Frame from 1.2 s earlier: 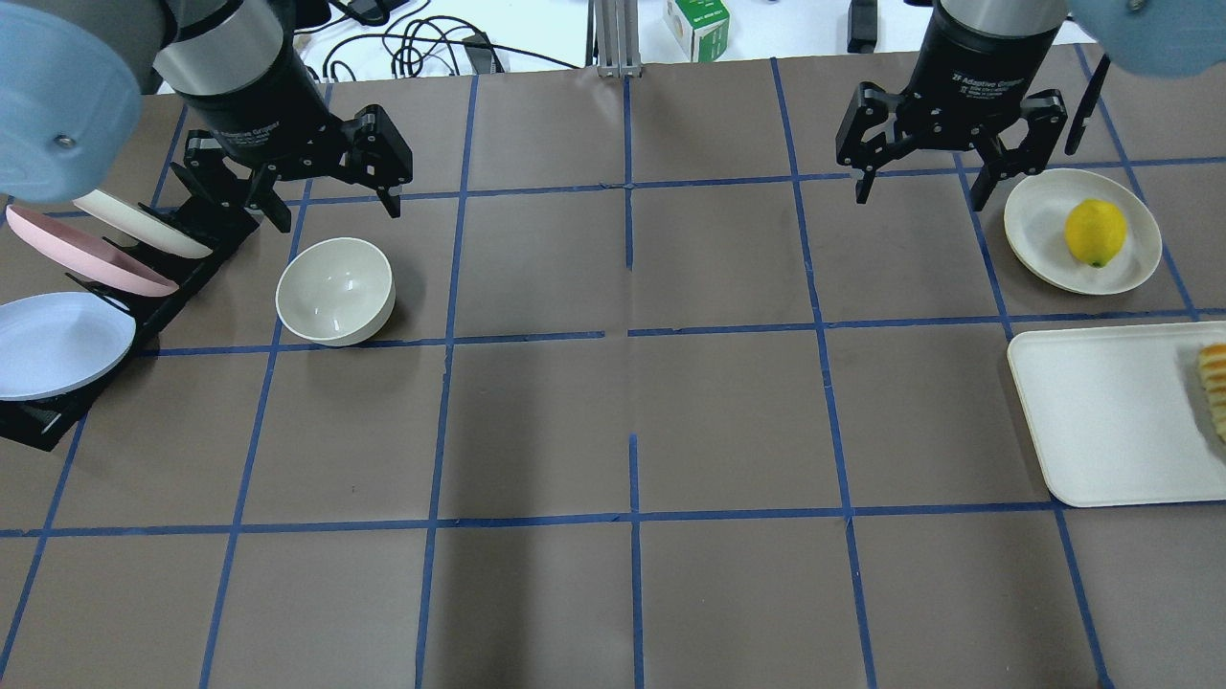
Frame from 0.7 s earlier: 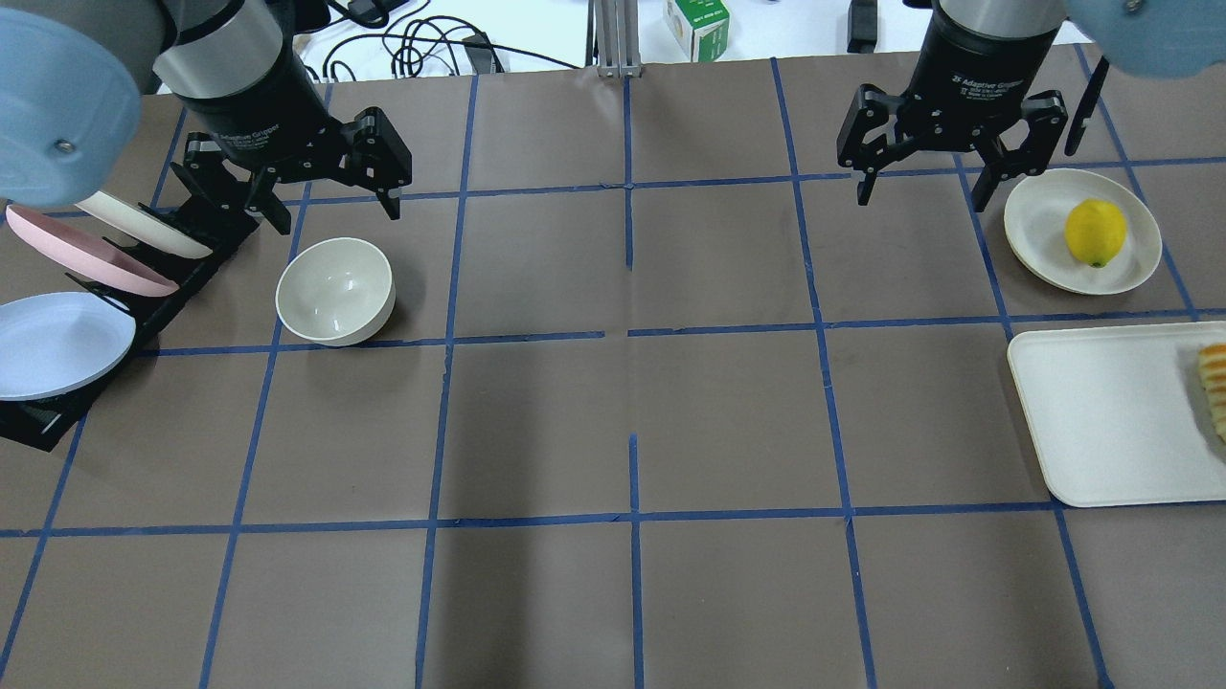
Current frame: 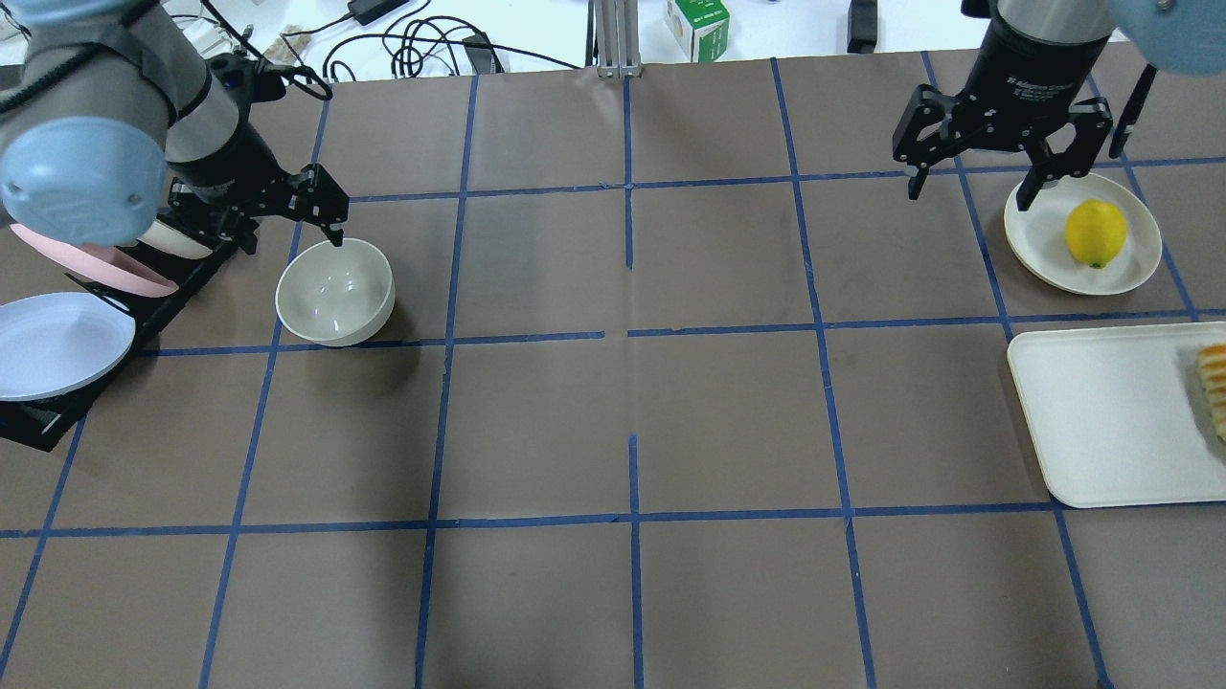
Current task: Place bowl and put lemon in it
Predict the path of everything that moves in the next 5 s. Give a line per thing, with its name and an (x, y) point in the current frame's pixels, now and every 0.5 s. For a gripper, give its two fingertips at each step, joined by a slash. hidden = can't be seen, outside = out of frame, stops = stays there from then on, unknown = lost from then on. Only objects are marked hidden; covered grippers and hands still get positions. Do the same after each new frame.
white bowl: (335, 293) (335, 293) (341, 291) (356, 285) (437, 271) (575, 264) (618, 287) (621, 305) stops
yellow lemon: (1096, 232) (1096, 232) (1096, 232) (1096, 232) (1096, 232) (1092, 232) (1094, 225) (1093, 198) (1028, 166) (874, 176) (714, 223)
robot's left gripper: (258, 246)/(337, 238) (269, 293)/(335, 290) (278, 304)/(329, 302) (314, 294)/(314, 294) (394, 275)/(394, 275) (535, 273)/(535, 273) (564, 308)/(564, 308) (568, 323)/(579, 321) (504, 283)/(564, 275) (371, 225)/(454, 212) (303, 219)/(398, 206)
robot's right gripper: (915, 195)/(1014, 205) (1014, 179)/(1109, 187) (1072, 177)/(1158, 183) (1069, 192)/(1147, 201) (1070, 206)/(1144, 217) (1055, 214)/(1126, 228) (1064, 217)/(1115, 227) (1086, 176)/(1142, 185) (1004, 154)/(1061, 159) (832, 170)/(890, 170) (688, 218)/(744, 221)

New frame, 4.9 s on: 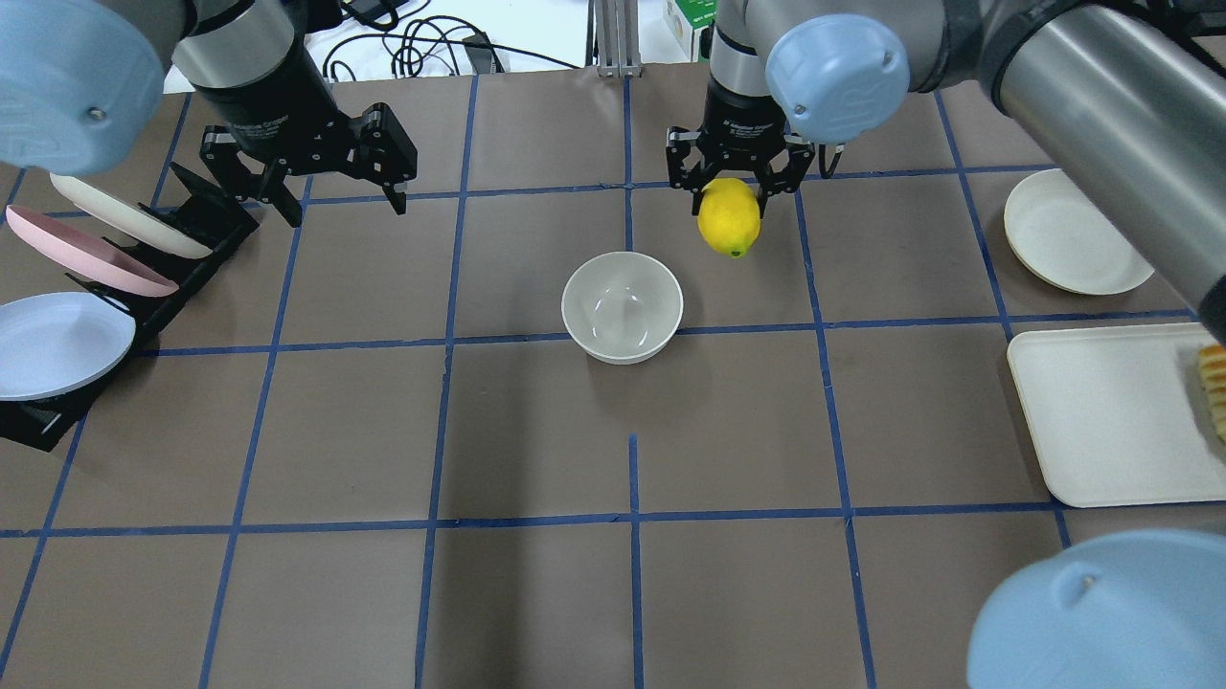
yellow lemon: (728, 216) (674, 248) (637, 273) (626, 281) (622, 300) (625, 314) stops
robot's right gripper: (701, 211)/(757, 214) (624, 247)/(676, 253) (609, 266)/(659, 274) (603, 282)/(652, 291) (599, 288)/(646, 298) (603, 305)/(649, 314) (598, 296)/(661, 308) (617, 261)/(689, 274) (731, 209)/(815, 215) (843, 204)/(942, 210) (855, 213)/(957, 220)

